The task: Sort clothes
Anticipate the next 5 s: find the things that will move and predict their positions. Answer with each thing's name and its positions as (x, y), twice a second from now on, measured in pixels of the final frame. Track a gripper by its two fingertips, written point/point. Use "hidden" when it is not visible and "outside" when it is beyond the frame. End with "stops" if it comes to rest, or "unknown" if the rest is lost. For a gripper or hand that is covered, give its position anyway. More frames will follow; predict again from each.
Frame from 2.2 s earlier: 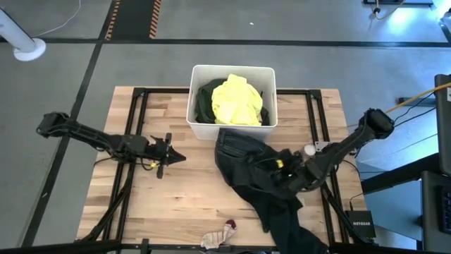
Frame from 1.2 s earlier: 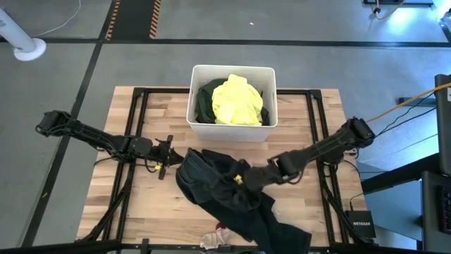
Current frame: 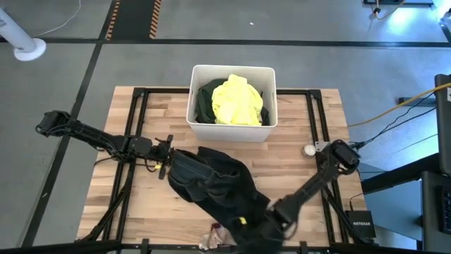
dark jeans: (221, 198) (210, 191) (205, 188) (206, 186) (208, 185) (208, 186) (206, 186) (204, 181) (200, 179) stops
small pale striped sock: hidden hidden hidden hidden (248, 199) (244, 202) (239, 205) (240, 201) (241, 198) stops
robot's left gripper: (187, 161)/(187, 161) (187, 161)/(187, 161) (187, 161)/(187, 161) (187, 161)/(187, 161) (187, 161)/(187, 161) (188, 160)/(188, 161) (188, 160)/(188, 160) (184, 153)/(184, 154) (182, 152)/(182, 153) (183, 153)/(183, 153) (185, 153)/(185, 153)
robot's right gripper: (233, 222)/(238, 210) (207, 201)/(210, 188) (194, 199)/(195, 185) (195, 181)/(198, 165) (190, 180)/(192, 164) (185, 176)/(189, 162) (183, 169)/(184, 167) (185, 163)/(185, 161) (191, 151)/(192, 149) (188, 177)/(189, 169) (175, 174)/(177, 159)

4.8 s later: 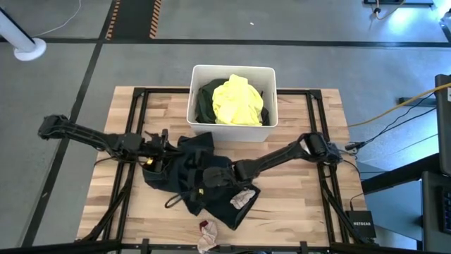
dark jeans: (200, 179) (200, 179) (213, 183) (214, 183) (214, 183) (216, 183) (223, 187) (227, 187) (222, 168) (222, 129) (225, 118)
small pale striped sock: (242, 198) (242, 198) (253, 202) (255, 202) (255, 203) (255, 203) (263, 206) (266, 207) (265, 205) (260, 200) (257, 196)
robot's left gripper: (184, 153)/(184, 153) (186, 151)/(186, 151) (172, 147)/(172, 147) (184, 168)/(184, 169) (191, 171)/(191, 171) (191, 172)/(191, 172) (187, 172)/(187, 172) (180, 154)/(180, 154) (179, 150)/(179, 150) stops
robot's right gripper: (178, 178)/(180, 163) (177, 174)/(177, 160) (199, 182)/(200, 168) (192, 181)/(191, 169) (183, 174)/(182, 160) (188, 174)/(188, 162) (200, 177)/(200, 174) (202, 179)/(202, 175) (204, 134)/(205, 130) (241, 46)/(246, 43) (225, 58)/(231, 54)

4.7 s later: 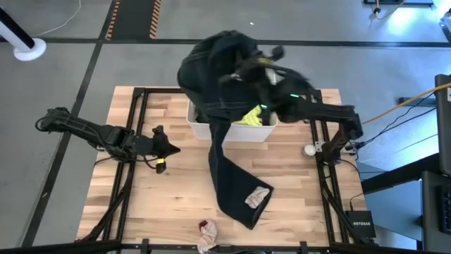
dark jeans: (224, 111) (226, 122) (228, 132) (229, 134) (229, 134) (228, 122) (227, 107) (226, 91) (228, 97) (231, 104) (231, 108)
small pale striped sock: (257, 197) (257, 196) (257, 196) (256, 195) (256, 195) (235, 191) (207, 187) (180, 182) (175, 181) stops
robot's right gripper: (238, 38)/(242, 36) (221, 75)/(230, 69) (228, 77)/(239, 68) (222, 153)/(227, 139) (232, 160)/(232, 151) (199, 159)/(200, 152) (195, 111)/(201, 103) (228, 59)/(237, 53) (249, 66)/(257, 63) (240, 99)/(247, 97) (243, 101)/(249, 97)

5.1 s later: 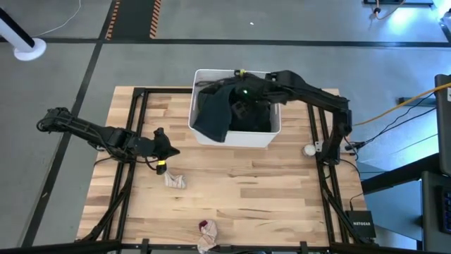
small pale striped sock: (175, 181) (175, 181) (175, 181) (175, 181) (175, 181) (175, 181) (175, 181) (176, 181) (181, 177) (193, 143) (199, 105)
robot's left gripper: (180, 151)/(180, 152) (180, 154)/(180, 154) (180, 156)/(180, 156) (180, 156)/(180, 156) (179, 157)/(179, 157) (180, 156)/(180, 157) (180, 172)/(179, 173) (176, 179)/(174, 186) (184, 184)/(184, 184) (189, 143)/(189, 143) (195, 103)/(196, 104)
robot's right gripper: (242, 104)/(249, 100) (238, 112)/(245, 106) (214, 196)/(217, 183) (203, 236)/(204, 221) (207, 237)/(207, 223) (202, 230)/(203, 216) (197, 202)/(200, 189) (198, 200)/(201, 187) stops

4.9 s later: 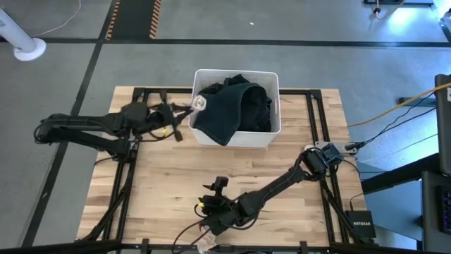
white sock with red toe: (207, 236) (207, 236) (207, 237) (207, 238) (208, 238) (207, 226) (208, 164) (209, 119) (208, 103) (207, 93) (207, 94)
small pale striped sock: (199, 104) (200, 108) (201, 112) (202, 114) stops
robot's left gripper: (193, 107)/(193, 107) (198, 101)/(201, 106) (183, 123)/(184, 131) (177, 131)/(178, 139) stops
robot's right gripper: (200, 198)/(204, 186) (200, 199)/(204, 187) (200, 213)/(203, 200) (203, 239)/(204, 225) (212, 232)/(213, 223) (210, 216)/(210, 215) (206, 162)/(207, 162) (219, 87)/(220, 86) (210, 82)/(218, 77) (236, 102)/(245, 97) (233, 110)/(239, 108)

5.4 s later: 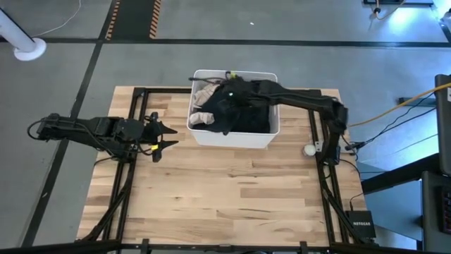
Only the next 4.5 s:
dark jeans: (233, 107) (233, 107) (233, 107) (237, 109) (243, 111) stops
white sock with red toe: (206, 94) (206, 94) (206, 94) (209, 96) (212, 99) stops
small pale striped sock: (202, 119) (202, 119) (202, 119) (206, 121) (212, 126) (216, 131) stops
white plastic bin: (233, 109) (233, 109) (233, 109) (237, 110) (244, 113) stops
robot's left gripper: (177, 132)/(178, 140) (175, 133)/(176, 141) (172, 131)/(173, 140) (173, 131)/(173, 140) (173, 132)/(173, 141) (168, 127)/(168, 135) (175, 136)/(175, 144) stops
robot's right gripper: (230, 103)/(236, 100) (222, 129)/(226, 122) (236, 149)/(236, 148) (257, 147)/(257, 144) (271, 151)/(271, 148) (294, 148)/(293, 144) (281, 155)/(280, 152) (280, 151)/(280, 148) stops

